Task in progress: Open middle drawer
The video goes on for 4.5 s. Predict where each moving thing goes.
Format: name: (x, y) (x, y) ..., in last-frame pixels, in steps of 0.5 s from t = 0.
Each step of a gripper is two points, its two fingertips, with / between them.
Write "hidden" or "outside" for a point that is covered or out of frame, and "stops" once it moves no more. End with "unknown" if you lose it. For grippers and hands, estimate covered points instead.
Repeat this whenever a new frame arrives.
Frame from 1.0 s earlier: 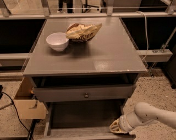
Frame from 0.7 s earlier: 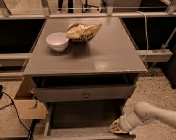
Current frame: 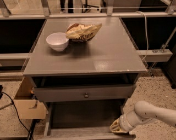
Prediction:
robot gripper: (110, 127)/(111, 130) (111, 127)/(111, 130) (111, 128)/(112, 131) (111, 128)/(112, 131) (110, 127)/(111, 130) (109, 126)/(110, 129) (107, 122)/(107, 125) (103, 116)/(104, 119) (101, 113)/(101, 115) (101, 113)/(101, 115)

